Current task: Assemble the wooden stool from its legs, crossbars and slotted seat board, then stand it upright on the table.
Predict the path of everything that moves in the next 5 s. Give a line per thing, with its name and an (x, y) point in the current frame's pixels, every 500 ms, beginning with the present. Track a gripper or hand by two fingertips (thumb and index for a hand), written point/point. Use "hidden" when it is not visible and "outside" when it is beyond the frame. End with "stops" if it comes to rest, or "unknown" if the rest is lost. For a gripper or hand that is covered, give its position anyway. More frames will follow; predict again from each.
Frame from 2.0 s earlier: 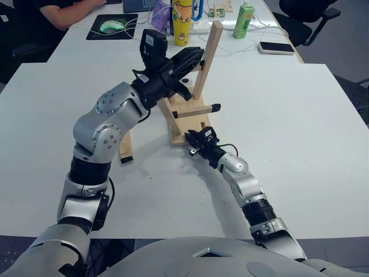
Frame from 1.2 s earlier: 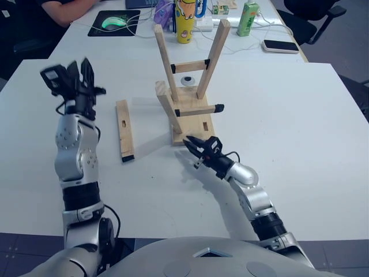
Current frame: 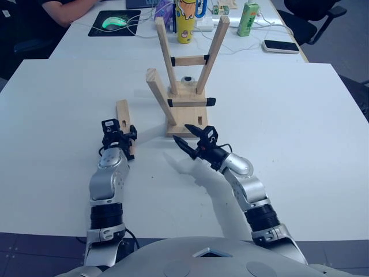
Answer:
slotted wooden leg: (125, 130) (123, 128) (121, 125) (129, 118) (175, 94) (211, 86) (205, 134) (202, 144) (207, 146) (256, 123) (280, 109)
left gripper: (115, 128)/(132, 125) (116, 127)/(130, 125) (116, 127)/(127, 125) (123, 123)/(133, 123) (156, 105)/(171, 113) (184, 99)/(200, 114) (186, 135)/(195, 150) (185, 144)/(193, 159) (187, 143)/(193, 160) (191, 135)/(198, 154) (196, 126)/(204, 141)
right gripper: (172, 136)/(184, 125) (173, 136)/(185, 126) (174, 136)/(186, 127) (179, 137)/(190, 128) (198, 139)/(203, 128) (217, 136)/(219, 125) (229, 124)/(233, 116) (223, 133)/(218, 123) (228, 134)/(225, 125) (275, 113)/(275, 105) (298, 100)/(299, 92)

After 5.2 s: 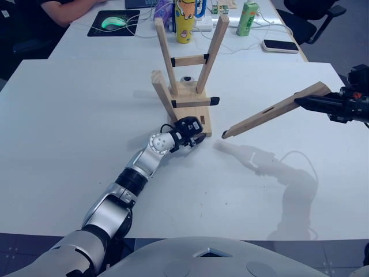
wooden stool frame with slotted seat: (189, 86) (177, 88) (171, 90) (175, 91) (176, 90) (176, 90) (176, 90) (177, 90) (178, 90) (178, 90) (175, 91)
slotted wooden leg: (276, 110) (253, 102) (231, 101) (221, 106) (223, 104) (219, 102) (215, 99) (217, 99) (218, 99) (216, 99) (207, 101)
left gripper: (198, 123)/(206, 134) (180, 127)/(188, 141) (170, 130)/(178, 145) (176, 130)/(184, 143) (178, 130)/(187, 143) (179, 130)/(188, 142) (180, 130)/(188, 142) (181, 130)/(189, 142) (182, 130)/(191, 142) (182, 129)/(191, 141) (179, 130)/(187, 142)
right gripper: (294, 100)/(295, 93) (269, 94)/(271, 85) (244, 95)/(247, 84) (229, 102)/(233, 89) (229, 102)/(232, 87) (223, 100)/(226, 85) (215, 95)/(219, 81) (218, 95)/(221, 80) (219, 96)/(221, 81) (217, 96)/(218, 81) (205, 97)/(207, 82)

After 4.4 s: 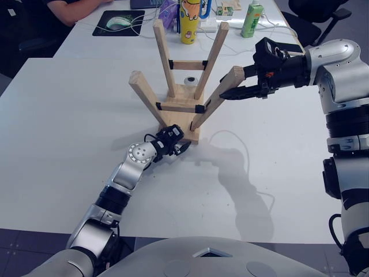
wooden stool frame with slotted seat: (179, 90) (175, 91) (172, 92) (170, 93) (168, 92) (167, 91) (166, 90) (165, 89) (165, 89) (164, 89) (167, 88)
slotted wooden leg: (217, 99) (209, 100) (200, 102) (194, 103) (191, 102) (189, 100) stops
left gripper: (183, 129)/(191, 141) (179, 130)/(188, 142) (176, 131)/(185, 142) (173, 131)/(184, 143) (163, 112)/(174, 122) (168, 93)/(173, 100) (175, 89)/(177, 95) (174, 90)/(176, 95) (145, 83)/(148, 86) (156, 126)/(160, 128) (158, 120)/(162, 121)
right gripper: (219, 96)/(220, 81) (207, 97)/(209, 82) (196, 98)/(199, 83) (188, 99)/(192, 85) (185, 98)/(189, 84) (182, 97)/(184, 84) (181, 97)/(182, 84) (180, 97)/(180, 84) (179, 96)/(180, 83) (178, 96)/(179, 84) (187, 125)/(193, 110)
person's hand: (109, 0)/(114, 1) (108, 1)/(113, 3) (108, 2)/(112, 5) (107, 3)/(111, 7) (107, 3)/(111, 8) (107, 3)/(111, 8) (106, 3)/(110, 7) (104, 3)/(108, 7) (105, 2)/(110, 6) stops

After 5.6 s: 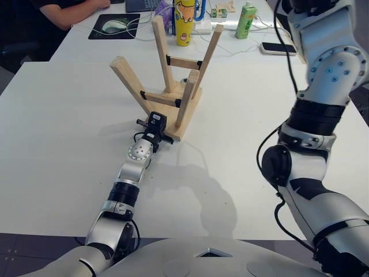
wooden stool frame with slotted seat: (167, 86) (166, 86) (165, 86) (165, 87) (166, 87) (169, 90) (174, 96) (175, 97) (179, 102) (185, 109) (191, 112)
slotted wooden leg: (187, 98) (183, 99) (179, 100) (167, 100) (154, 98) (149, 101) (138, 106) (140, 106) (142, 110) (147, 117) (153, 123)
left gripper: (158, 118)/(161, 119) (158, 126)/(161, 127) (158, 134)/(160, 135) (147, 131)/(149, 132) (131, 117)/(132, 119) (133, 113)/(134, 114) (136, 114)/(138, 116) (138, 126)/(140, 128) (141, 134)/(143, 136) (143, 140)/(144, 142) (144, 147)/(145, 148)
right gripper: outside outside outside (167, 112)/(168, 109) (155, 119)/(156, 116) (155, 98)/(156, 95) (165, 111)/(166, 109) (205, 118)/(207, 116) (222, 129)/(224, 127) (223, 140)/(224, 138) (229, 147)/(231, 145)
person's hand: (106, 1)/(111, 3) (106, 0)/(110, 2) (106, 0)/(110, 1) (106, 0)/(110, 1) (107, 0)/(111, 1) (108, 0)/(113, 1) (109, 0)/(114, 1) (109, 0)/(113, 1) (109, 0)/(113, 1) (110, 0)/(115, 2) (114, 0)/(119, 3)

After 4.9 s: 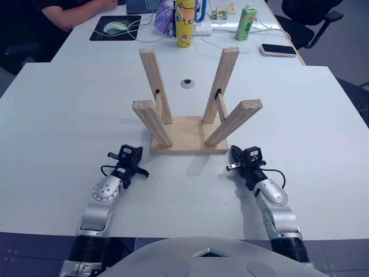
wooden stool frame with slotted seat: (191, 113) (190, 111) (189, 110) (187, 107) (187, 108) (187, 108) (187, 107) (188, 107) (188, 107) (191, 117) (194, 129)
slotted wooden leg: (153, 123) (150, 122) (147, 111) (149, 87) (151, 79) (153, 80) (153, 79) (154, 79) (154, 79) (154, 87) (154, 98)
left gripper: (141, 147)/(143, 148) (149, 150)/(150, 152) (146, 150)/(147, 152) (140, 137)/(141, 140) (138, 125)/(138, 128) (115, 118)/(120, 123) (121, 121)/(127, 133) (141, 123)/(145, 139) (151, 120)/(154, 136) (150, 128)/(153, 143) (145, 138)/(150, 152)
right gripper: (231, 147)/(233, 145) (228, 148)/(230, 146) (231, 147)/(233, 144) (232, 143)/(233, 140) (234, 130)/(236, 127) (251, 129)/(255, 126) (243, 139)/(248, 131) (227, 140)/(231, 128) (219, 136)/(225, 120) (227, 143)/(234, 128) (239, 154)/(247, 140)
person's hand: (112, 0)/(118, 2) (116, 0)/(122, 3) (115, 0)/(120, 1) (113, 0)/(118, 1) (113, 0)/(118, 1) (108, 0)/(112, 1) (104, 0)/(109, 1) stops

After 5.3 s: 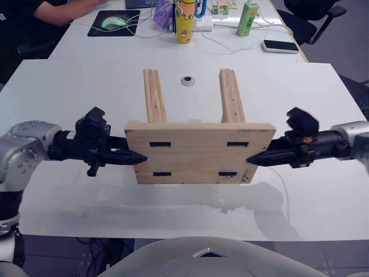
wooden stool frame with slotted seat: (197, 137) (202, 135) (207, 133) (208, 132) (210, 127) (211, 107) (199, 71) (206, 57) (201, 46) stops
slotted wooden leg: (154, 104) (159, 129) (164, 154) (165, 164) (167, 158) (169, 132) (168, 101) (175, 80) (172, 70) stops
left gripper: (142, 145)/(148, 158) (121, 145)/(125, 154) (100, 144)/(103, 149) (111, 184)/(110, 196) (164, 203)/(162, 213) (193, 178)/(193, 180) (186, 149)/(186, 151) (182, 118)/(183, 120) (176, 119)/(177, 121) (151, 93)/(153, 93) (139, 81)/(141, 81)
right gripper: (246, 160)/(254, 148) (266, 136)/(280, 124) (287, 113)/(305, 100) (281, 182)/(287, 172) (249, 213)/(248, 209) (228, 176)/(229, 174) (214, 123)/(215, 121) (212, 116)/(213, 113) (205, 111)/(206, 110) (215, 108)/(217, 106) (223, 99)/(225, 98)
person's hand: (104, 0)/(108, 0) outside outside (107, 0)/(112, 1) (104, 0)/(109, 1) outside outside (103, 0)/(107, 1) (103, 0)/(108, 1) (113, 2)/(119, 5) (112, 14)/(118, 17)

